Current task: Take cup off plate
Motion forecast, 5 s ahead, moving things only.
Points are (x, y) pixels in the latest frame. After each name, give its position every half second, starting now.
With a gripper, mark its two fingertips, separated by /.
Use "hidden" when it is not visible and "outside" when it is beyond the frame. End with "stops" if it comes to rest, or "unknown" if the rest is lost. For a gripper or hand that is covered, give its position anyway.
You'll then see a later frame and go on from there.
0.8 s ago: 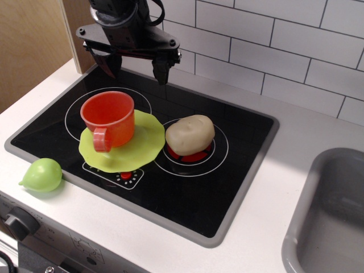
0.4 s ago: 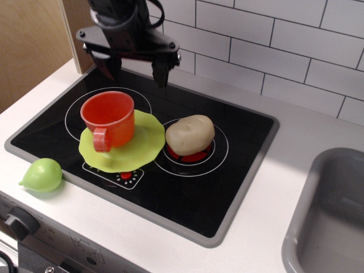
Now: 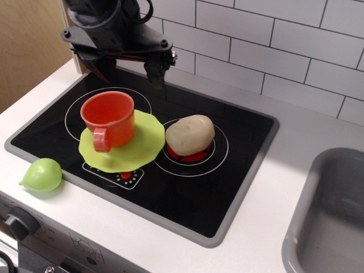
red cup: (108, 121) (108, 121) (108, 121) (108, 121) (106, 117) (109, 108) (115, 82) (132, 85) (142, 86) stops
black gripper: (107, 81)/(159, 89) (83, 118)/(142, 119) (69, 139)/(126, 137) (68, 146)/(122, 143) (86, 148)/(116, 148) (91, 141)/(113, 141) (105, 115)/(124, 113) (124, 116)/(142, 114) (134, 115)/(154, 112) (122, 116)/(164, 109) (113, 104)/(166, 94)

